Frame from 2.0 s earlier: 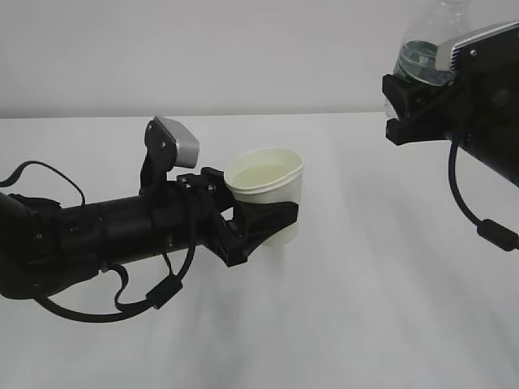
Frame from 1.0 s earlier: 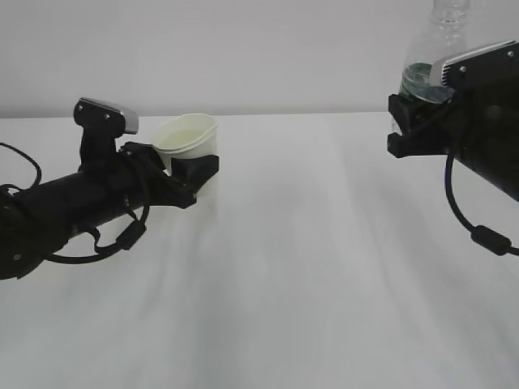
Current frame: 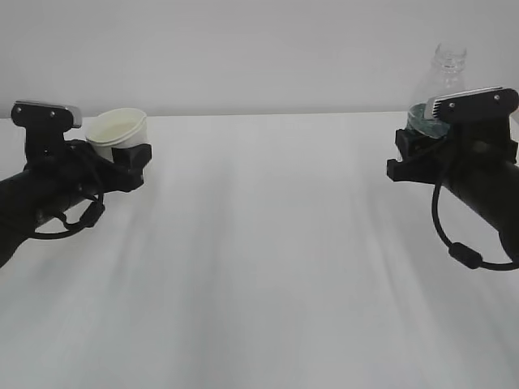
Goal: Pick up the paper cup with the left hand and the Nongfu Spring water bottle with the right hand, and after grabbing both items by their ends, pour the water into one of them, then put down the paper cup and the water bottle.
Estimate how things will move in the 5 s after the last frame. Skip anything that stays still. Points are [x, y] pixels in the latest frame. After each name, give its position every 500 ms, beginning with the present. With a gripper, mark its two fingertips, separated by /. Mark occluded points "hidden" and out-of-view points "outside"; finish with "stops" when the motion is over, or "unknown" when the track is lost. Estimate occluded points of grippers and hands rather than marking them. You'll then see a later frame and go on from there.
white paper cup: [121, 145] [106, 152] [104, 162] [101, 173] stops
clear water bottle with green label: [430, 112] [422, 134] [420, 142] [417, 149] [417, 155] [419, 159] [421, 163] [418, 165] stops
robot's left gripper: [118, 146]/[148, 150] [102, 155]/[133, 157] [102, 176]/[132, 177] [93, 178]/[122, 180] [94, 178]/[123, 180] stops
robot's right gripper: [402, 139]/[433, 133] [397, 158]/[427, 152] [394, 173]/[423, 166] [389, 173]/[418, 168] [396, 172]/[425, 169] [398, 172]/[427, 169] [396, 183]/[424, 182] [393, 180]/[423, 179] [387, 177]/[427, 174] [393, 182]/[435, 179] [395, 198]/[436, 194]

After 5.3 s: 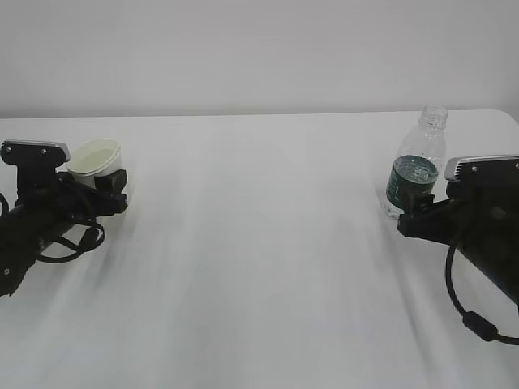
robot's left gripper: [94, 174]/[123, 176] [92, 173]/[125, 175] [90, 174]/[127, 176] [79, 205]/[117, 207] [61, 225]/[101, 227] [39, 207]/[82, 208] [11, 155]/[57, 156] outside/[25, 122] outside outside outside
robot's right gripper: [403, 193]/[447, 189] [414, 195]/[459, 191] [414, 194]/[459, 189] [414, 194]/[460, 189] [421, 188]/[467, 184] [434, 186]/[483, 180] [450, 164]/[503, 157] [466, 148]/outside [486, 142]/outside [491, 172]/outside [506, 189]/outside

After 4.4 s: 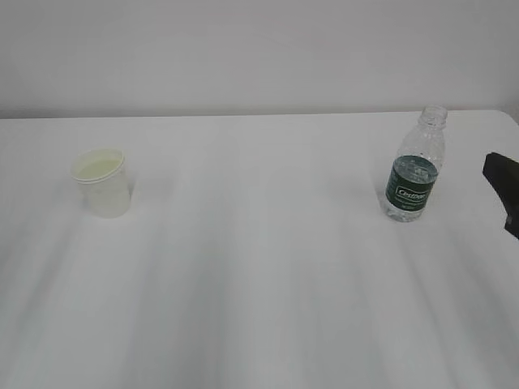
robot's right gripper: [490, 166]/outside [502, 187]/outside [514, 195]/outside outside outside outside outside outside outside stops

